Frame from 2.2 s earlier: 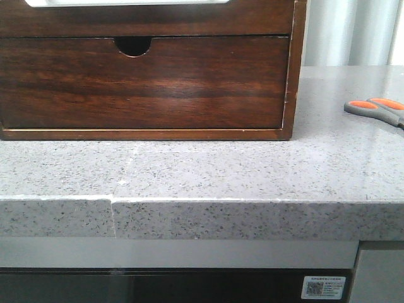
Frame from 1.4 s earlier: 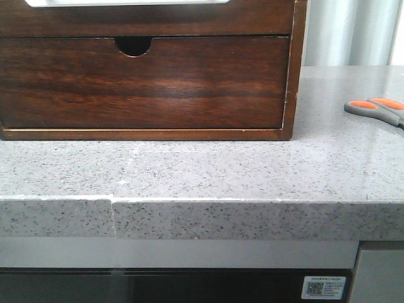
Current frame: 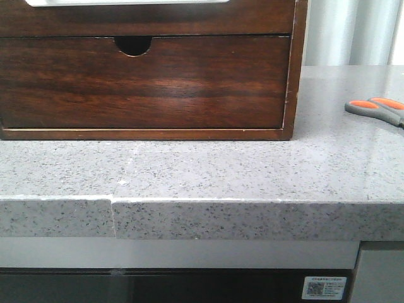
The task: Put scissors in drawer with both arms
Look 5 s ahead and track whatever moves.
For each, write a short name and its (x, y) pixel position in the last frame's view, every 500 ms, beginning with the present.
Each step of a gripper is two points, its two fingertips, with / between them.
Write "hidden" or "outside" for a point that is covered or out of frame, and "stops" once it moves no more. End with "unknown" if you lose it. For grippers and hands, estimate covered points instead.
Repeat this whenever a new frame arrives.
wooden drawer with white handle: (145, 18) (145, 18) (145, 18) (145, 18) (145, 18) (147, 19) (153, 23) stops
left gripper: outside outside outside outside (78, 9)/(71, 5) (69, 5)/(76, 1) (34, 8)/(39, 3) (37, 24)/(39, 18) outside outside outside

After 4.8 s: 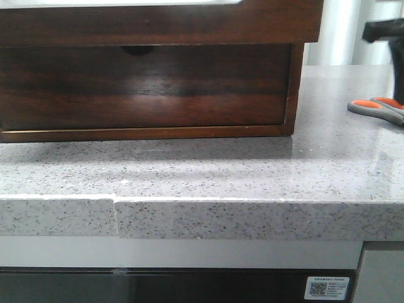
right gripper: (400, 104)/(403, 98) (395, 126)/(403, 119) (398, 129)/(403, 122) outside outside outside outside outside outside outside outside

